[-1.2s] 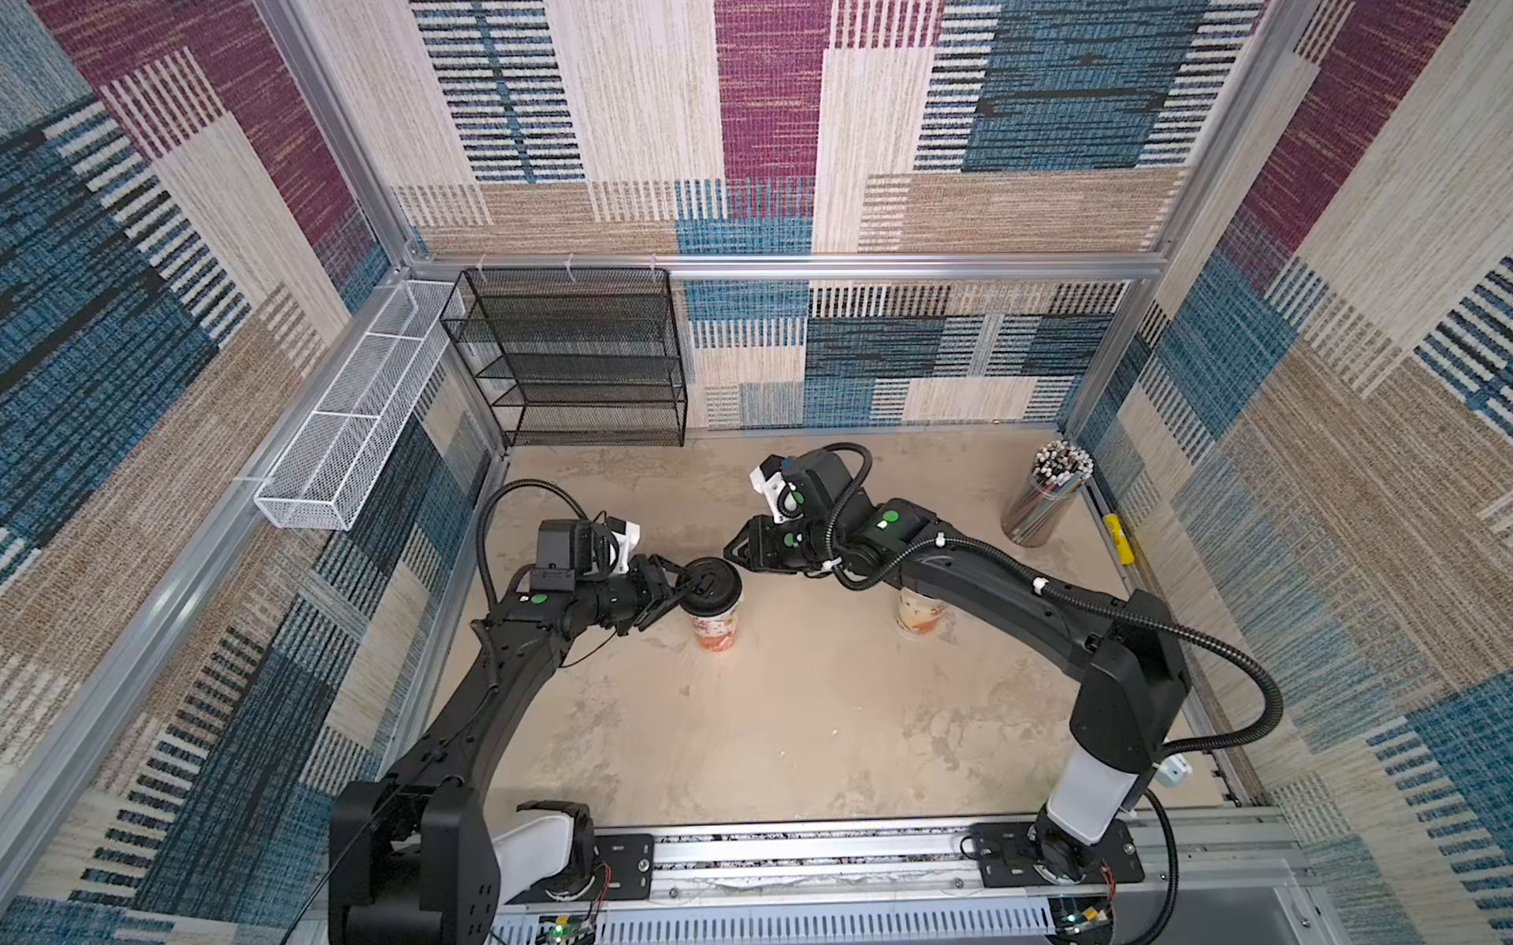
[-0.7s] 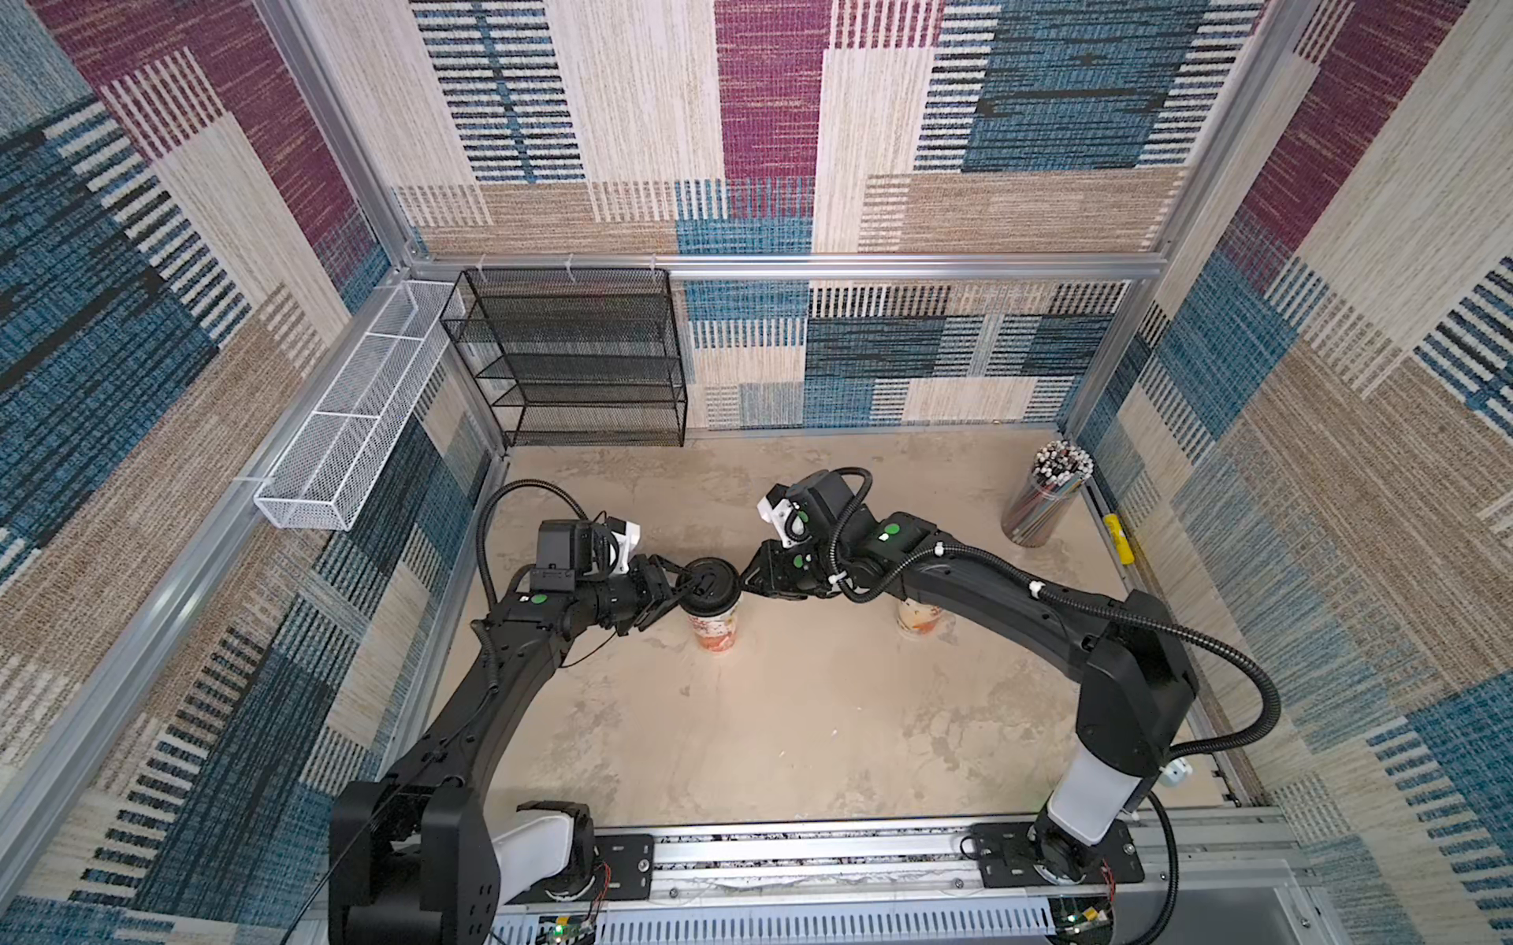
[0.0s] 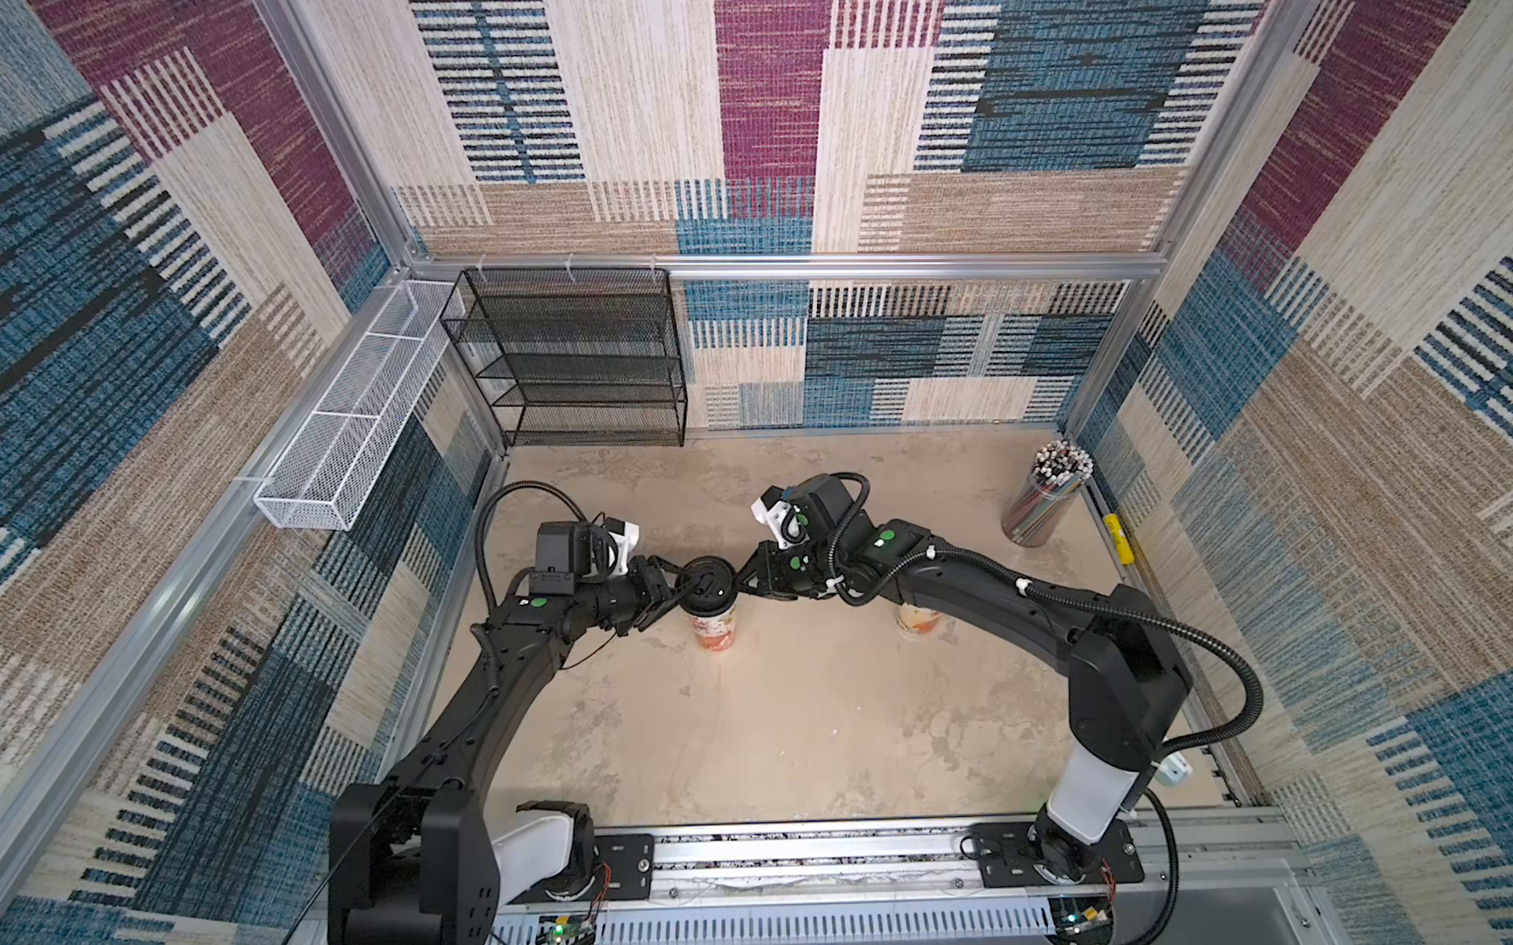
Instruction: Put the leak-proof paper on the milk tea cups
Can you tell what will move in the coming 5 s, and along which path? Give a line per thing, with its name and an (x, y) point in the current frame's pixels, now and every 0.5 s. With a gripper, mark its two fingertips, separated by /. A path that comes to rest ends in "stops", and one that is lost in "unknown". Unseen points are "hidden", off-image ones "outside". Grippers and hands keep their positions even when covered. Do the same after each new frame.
robot's left gripper: (683, 604)/(699, 588) (684, 603)/(699, 587) (683, 603)/(699, 587) (684, 604)/(699, 588) (684, 604)/(699, 588) (676, 610)/(697, 587) (663, 617)/(698, 580) (589, 582)/(642, 548) (523, 620)/(585, 598) (547, 597)/(605, 586) (565, 588)/(619, 580)
robot's right gripper: (735, 594)/(742, 595) (735, 600)/(753, 600) (717, 613)/(740, 614) (716, 610)/(739, 614) (715, 612)/(738, 616) (729, 564)/(759, 568) (738, 568)/(769, 572) (839, 510)/(876, 513) (1001, 573)/(1065, 589) (975, 556)/(1035, 559) (976, 553)/(1035, 553)

